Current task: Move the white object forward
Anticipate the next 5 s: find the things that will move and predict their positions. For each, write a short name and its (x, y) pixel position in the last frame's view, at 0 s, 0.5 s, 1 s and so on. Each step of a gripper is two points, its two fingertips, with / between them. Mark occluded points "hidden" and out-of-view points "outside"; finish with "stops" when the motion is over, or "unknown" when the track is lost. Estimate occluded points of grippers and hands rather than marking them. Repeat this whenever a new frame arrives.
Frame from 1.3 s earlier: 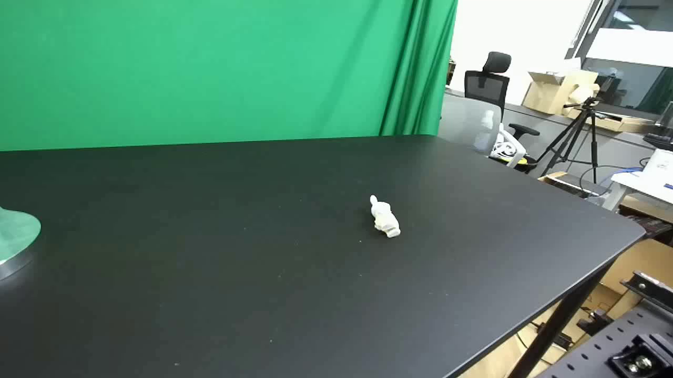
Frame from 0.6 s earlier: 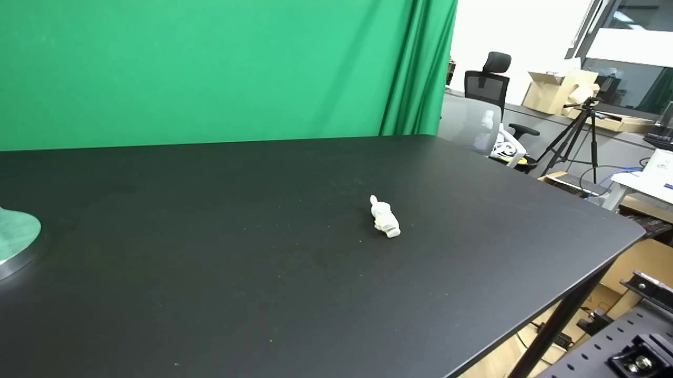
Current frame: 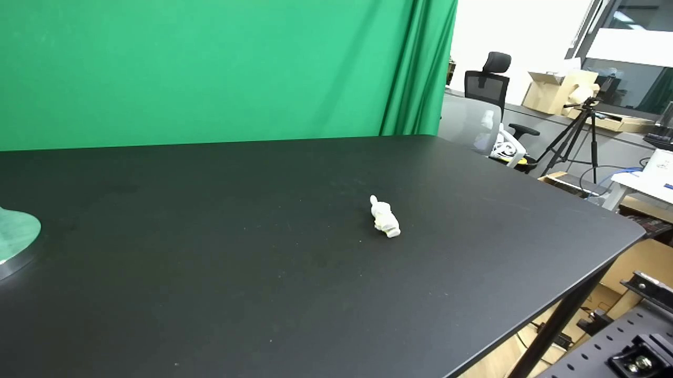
small white toy figurine: (385, 217) (385, 217) (385, 217) (385, 217) (385, 217) (384, 217) (383, 217) (377, 216) (370, 194) (352, 185) (348, 185)
gripper: outside (529, 65)/(475, 63) (465, 115)/(418, 116) (461, 122)/(414, 125) (448, 162)/(403, 167) (411, 190)/(370, 196) (384, 210)/(357, 213) (374, 210)/(359, 212) (367, 189)/(352, 190) (350, 180)/(336, 182) (342, 176)/(319, 181)

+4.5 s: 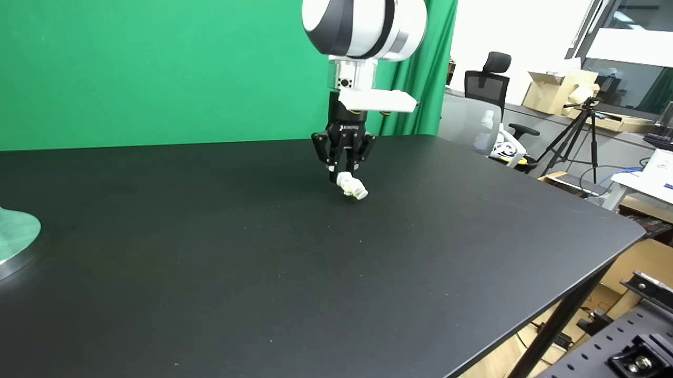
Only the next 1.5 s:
gripper: (348, 181)/(335, 182) (342, 175)/(318, 180) (338, 148)/(304, 156) (343, 126)/(307, 136)

